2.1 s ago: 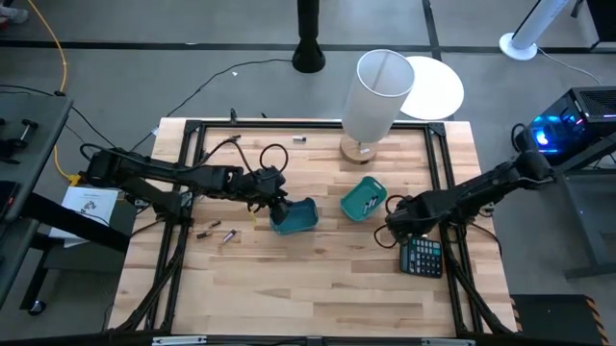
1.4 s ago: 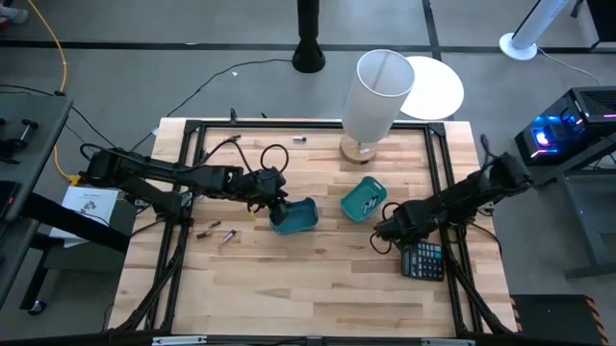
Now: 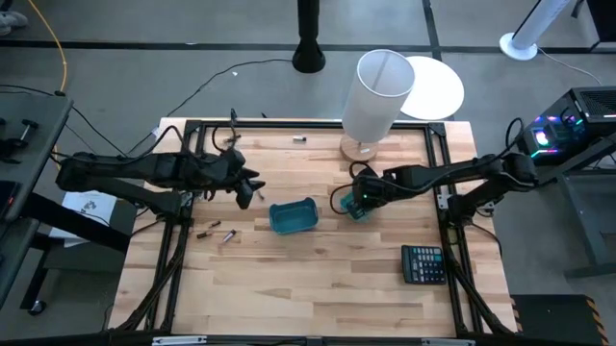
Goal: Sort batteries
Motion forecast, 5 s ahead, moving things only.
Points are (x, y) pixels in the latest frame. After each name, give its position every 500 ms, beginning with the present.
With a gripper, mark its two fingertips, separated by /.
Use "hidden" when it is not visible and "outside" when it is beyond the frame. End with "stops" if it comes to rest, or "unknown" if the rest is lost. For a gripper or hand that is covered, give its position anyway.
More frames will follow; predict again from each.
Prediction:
silver battery: (229, 235) (229, 235) hidden hidden hidden hidden hidden (358, 202) stops
robot's left gripper: (259, 175)/(264, 183) (235, 210)/(241, 219) (223, 234)/(231, 241) (242, 236)/(244, 237) (296, 196)/(297, 198) (354, 198)/(355, 202) (321, 175)/(325, 187) (254, 188)/(264, 193) (251, 192)/(263, 193) (252, 197)/(257, 198) (263, 191)/(263, 191)
robot's right gripper: (359, 202)/(361, 200) (362, 208)/(369, 202) (357, 208)/(364, 202) (354, 205)/(360, 199) (365, 188)/(371, 182) (364, 183)/(371, 177) (364, 183)/(371, 177) (365, 178)/(372, 172) stops

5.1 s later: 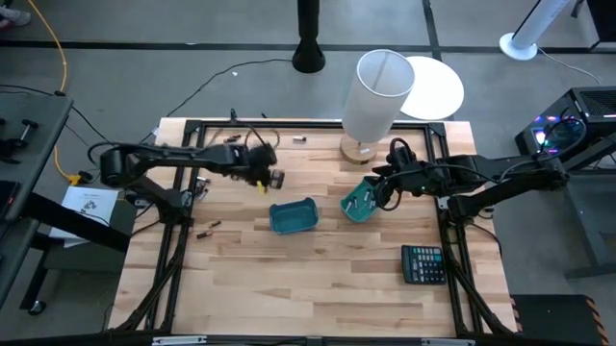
silver battery: hidden (328, 190) hidden hidden (359, 207) stops
silver battery: (203, 180) (203, 180) (203, 180) hidden hidden (204, 179) (210, 177) (217, 175) hidden (331, 187) (368, 211)
silver battery: (203, 194) (203, 194) (203, 194) (203, 194) (203, 194) (203, 194) hidden (206, 216) (205, 225) stops
black and copper battery: (199, 190) (199, 190) (199, 190) (199, 190) (199, 190) (199, 190) hidden (233, 209) (230, 223) (229, 229) (229, 229)
robot's left gripper: (270, 182)/(270, 182) (335, 183)/(335, 184) (354, 188)/(358, 194) (252, 178)/(262, 184) (206, 180)/(214, 184) (194, 179)/(199, 187) (213, 171)/(214, 178) (217, 177)/(218, 180) (263, 167)/(264, 169) (344, 201)/(344, 203) (351, 188)/(354, 199)
robot's right gripper: (365, 177)/(372, 171) (362, 166)/(369, 161) (361, 163)/(368, 158) (361, 163)/(369, 158) (360, 160)/(368, 155) stops

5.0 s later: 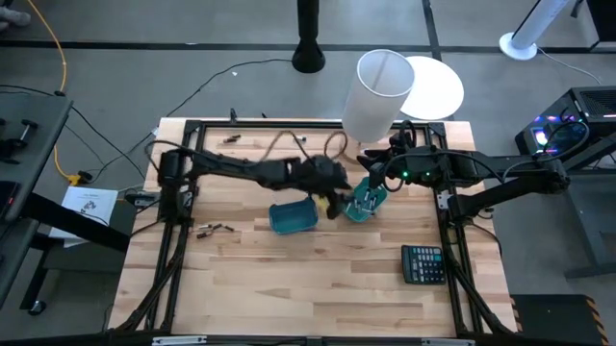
silver battery: (368, 211) (386, 231) hidden hidden hidden hidden hidden hidden hidden hidden hidden
robot's left gripper: (351, 188)/(354, 199) (287, 176)/(291, 187) (269, 189)/(275, 197) (271, 188)/(277, 196) (273, 178)/(278, 187) (255, 175)/(261, 184) (233, 201)/(237, 212) (206, 218)/(213, 226) (200, 215)/(204, 224) (207, 219)/(209, 228) (199, 221)/(201, 230)
robot's right gripper: (358, 157)/(365, 152) (358, 159)/(365, 154) (388, 240)/(395, 233) (389, 245)/(393, 238) (377, 225)/(378, 223) (362, 200)/(366, 196) (352, 204)/(358, 195) (347, 203)/(353, 194) (341, 201)/(348, 193) stops

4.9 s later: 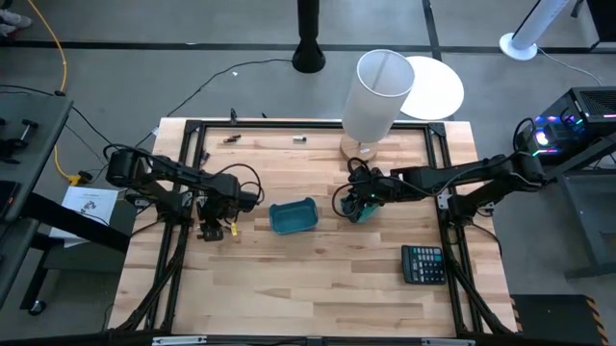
robot's left gripper: (200, 221)/(202, 230) (197, 224)/(199, 232) (208, 224)/(208, 224) (220, 216)/(220, 216) (270, 202)/(270, 203) (346, 194)/(346, 195) (343, 174)/(346, 185) (298, 125)/(304, 134) (293, 134)/(298, 142) (293, 140)/(296, 148) (304, 133)/(305, 134)
robot's right gripper: (342, 199)/(348, 192) (341, 199)/(348, 191) (341, 199)/(348, 191) (341, 199)/(348, 191) (342, 186)/(347, 178) (352, 174)/(357, 167) (352, 173)/(357, 165) (351, 173)/(356, 165) (350, 156)/(356, 152) (336, 162)/(342, 158) (342, 165)/(346, 159)

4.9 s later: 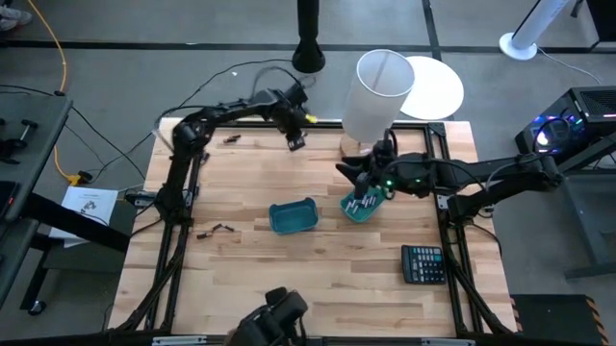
black and copper battery: (229, 229) (229, 229) (229, 229) (229, 229) hidden hidden hidden hidden (310, 213) stops
robot's left gripper: (298, 136)/(298, 138) (347, 185)/(347, 187) (355, 190)/(357, 198) (298, 180)/(305, 191) (227, 214)/(228, 226) (226, 223)/(225, 234) (244, 225)/(244, 226) (277, 214)/(277, 217) (227, 205)/(234, 215) (212, 221)/(220, 229) (233, 229)/(233, 230)
robot's right gripper: (338, 165)/(343, 159) (362, 154)/(366, 147) (362, 158)/(365, 150) (364, 173)/(365, 162) (367, 173)/(368, 162) (366, 172)/(367, 162) (366, 169)/(368, 159) stops

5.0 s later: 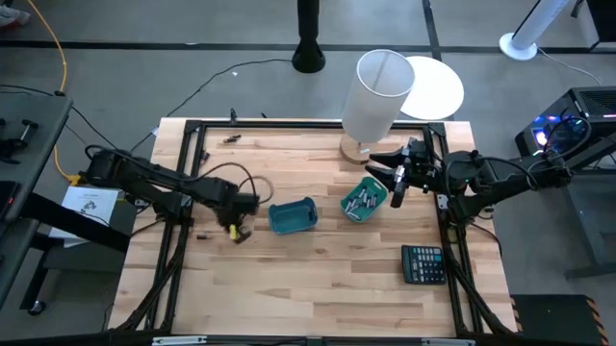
black and copper battery: hidden hidden (285, 212) (286, 212) (287, 212) (290, 212) (297, 213) stops
black and copper battery: (204, 237) (204, 237) (204, 237) (204, 237) (204, 237) (204, 237) hidden (295, 215) stops
robot's left gripper: (233, 229)/(233, 230) (285, 206)/(286, 207) (248, 212)/(253, 222) (203, 227)/(208, 238) (202, 230)/(203, 242) (212, 236)/(212, 238) (261, 207)/(261, 208) (289, 207)/(292, 214) (213, 201)/(221, 210) (197, 218)/(199, 222) (189, 223)/(189, 223)

